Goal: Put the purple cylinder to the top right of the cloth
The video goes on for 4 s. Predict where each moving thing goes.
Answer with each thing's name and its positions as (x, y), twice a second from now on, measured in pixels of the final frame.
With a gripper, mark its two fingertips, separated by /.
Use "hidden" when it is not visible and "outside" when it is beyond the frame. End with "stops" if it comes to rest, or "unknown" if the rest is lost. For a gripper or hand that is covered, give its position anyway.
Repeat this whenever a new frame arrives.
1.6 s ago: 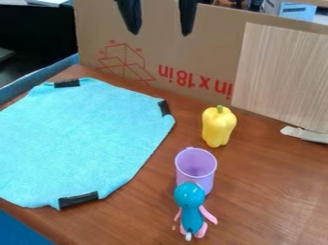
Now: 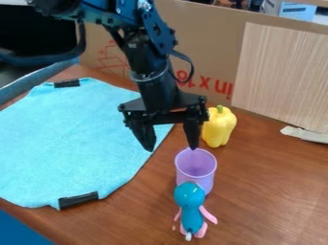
purple cup: (196, 172) (196, 172) (196, 172) (193, 168) (178, 144) (156, 111) (136, 98) (130, 97) (132, 102)
black robot gripper: (150, 151)/(194, 149) (154, 162)/(197, 159) (159, 172)/(195, 169) (163, 174)/(182, 169) (156, 148)/(166, 143) (135, 116)/(144, 110) (118, 103)/(126, 97) (113, 102)/(122, 96) (116, 106)/(125, 100)

